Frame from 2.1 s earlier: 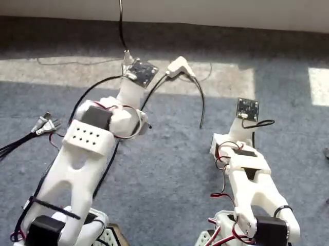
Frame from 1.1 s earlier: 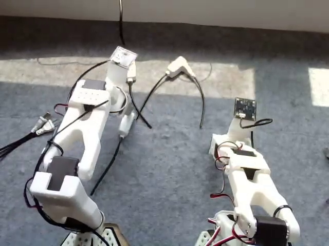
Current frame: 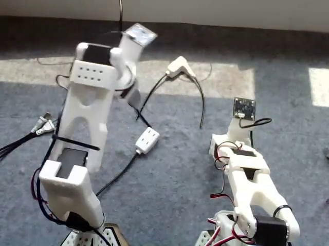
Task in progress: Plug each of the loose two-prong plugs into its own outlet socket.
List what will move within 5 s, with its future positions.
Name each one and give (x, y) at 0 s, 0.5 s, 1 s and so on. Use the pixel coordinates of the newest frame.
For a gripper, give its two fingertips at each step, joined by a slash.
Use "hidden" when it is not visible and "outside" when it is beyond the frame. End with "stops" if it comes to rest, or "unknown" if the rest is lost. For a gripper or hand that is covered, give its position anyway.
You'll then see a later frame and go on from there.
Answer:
white two-prong plug with black cord: (40, 123) (40, 123) (40, 123) (40, 123) (40, 123) (40, 122) (38, 121) (37, 118) (40, 117) (49, 110) (61, 97)
white two-prong plug with black cord: (46, 128) (46, 128) (45, 129) (45, 129) (43, 129) (42, 132) (41, 135) (43, 136) stops
left gripper: (117, 101)/(137, 107) (46, 114)/(66, 119) (34, 120)/(54, 125) (35, 121)/(55, 126) (35, 120)/(51, 126) (35, 119)/(45, 125) (35, 118)/(44, 125) (34, 115)/(41, 122) (37, 113)/(44, 120) (47, 105)/(54, 112) (60, 93)/(68, 99)

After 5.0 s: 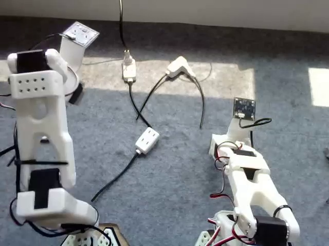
white two-prong plug with black cord: (61, 97) (118, 117) (148, 114) (151, 120) (167, 132) (175, 138) (177, 139) (178, 140) (178, 140) stops
left gripper: (60, 93)/(68, 99) (114, 113)/(123, 117) (143, 111)/(154, 114) (147, 117)/(158, 119) (164, 129)/(174, 134) (172, 134)/(181, 141) (174, 135)/(182, 142) (176, 136)/(183, 143) (175, 137)/(183, 143) (176, 137)/(182, 145) (177, 138)/(184, 145)
right gripper: (225, 157)/(229, 157) (225, 157)/(229, 157) (225, 156)/(229, 156) (226, 154)/(230, 154) (206, 125)/(210, 125) (198, 114)/(202, 113) (197, 114)/(201, 114) (196, 112)/(200, 112) (192, 103)/(197, 102) (182, 106)/(186, 105) (188, 108)/(192, 107)

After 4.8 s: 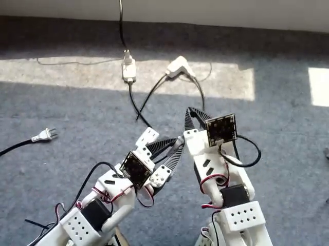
white two-prong plug with black cord: (178, 143) (179, 142) (179, 144) (179, 144) (177, 141) (172, 136) (155, 134) (140, 126) (139, 113) (142, 116) (148, 129)
left gripper: (177, 138)/(184, 145) (178, 138)/(185, 145) (178, 139)/(185, 146) (178, 140)/(185, 146) (175, 138)/(182, 143) (169, 133)/(177, 138) (151, 131)/(161, 135) (136, 124)/(145, 128) (134, 111)/(143, 114) (138, 116)/(147, 113) (143, 129)/(152, 125)
right gripper: (187, 108)/(191, 107) (190, 108)/(193, 107) (190, 110)/(194, 109) (191, 110)/(194, 110) (206, 118)/(210, 118) (232, 132)/(236, 132) (233, 146)/(237, 146) (231, 149)/(235, 149) stops

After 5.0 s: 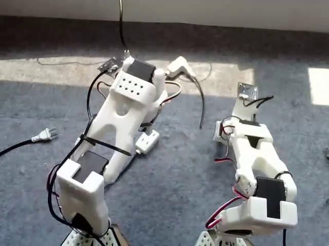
white outlet socket with black cord: (147, 142) (147, 142) (147, 142) (144, 142) (142, 142) (140, 142) (139, 141) stops
white two-prong plug with black cord: (148, 129) (150, 133) (150, 133) (149, 134) (148, 136) (147, 136) (145, 134) (144, 133) (144, 133) hidden hidden
left gripper: (143, 129)/(152, 125) (145, 134)/(155, 130) (145, 134)/(155, 130) (144, 135)/(154, 131) (143, 136)/(152, 132) (139, 129)/(151, 126) (130, 110)/(148, 110) (126, 79)/(153, 82) (149, 42)/(180, 53) (135, 126)/(154, 140) (132, 130)/(146, 145)

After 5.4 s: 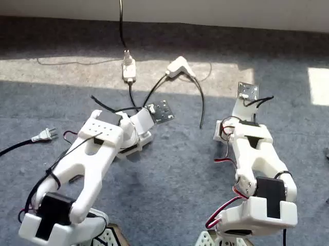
white outlet socket with black cord: (137, 140) (136, 124) (135, 107) (125, 87) (118, 74) stops
white two-prong plug with black cord: (133, 123) (132, 106) (131, 88) (121, 71) (115, 61) stops
left gripper: (131, 134)/(140, 149) (131, 117)/(141, 131) (131, 101)/(142, 113) (121, 81)/(131, 93) (109, 67)/(122, 80) (86, 60)/(106, 73) (36, 64)/(60, 69) (24, 108)/(48, 110) (45, 145)/(69, 149) (54, 157)/(79, 161) (54, 157)/(79, 161)
right gripper: (231, 149)/(235, 149) (231, 149)/(235, 149) (231, 149)/(235, 149) (231, 149)/(235, 149) (231, 149)/(235, 149) (231, 149)/(235, 149) (233, 148)/(237, 148) (277, 133)/(288, 136) outside outside outside

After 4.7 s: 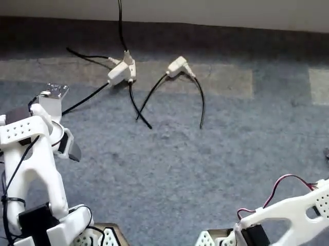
white outlet socket with black cord: hidden hidden hidden hidden hidden (289, 73) (241, 49) (169, 67) (139, 101) (146, 108) (153, 115)
left gripper: (54, 157)/(79, 161) (54, 157)/(79, 161) (54, 157)/(79, 161) (54, 157)/(80, 162) (56, 159)/(81, 164) (56, 159)/(81, 163) (56, 159)/(81, 164) (50, 163)/(74, 167) (25, 169)/(48, 170) stops
right gripper: outside outside outside outside outside (285, 68)/(295, 78) (236, 44)/(248, 53) (163, 63)/(177, 68) (133, 96)/(148, 99) (143, 90)/(164, 91) (154, 83)/(180, 84)

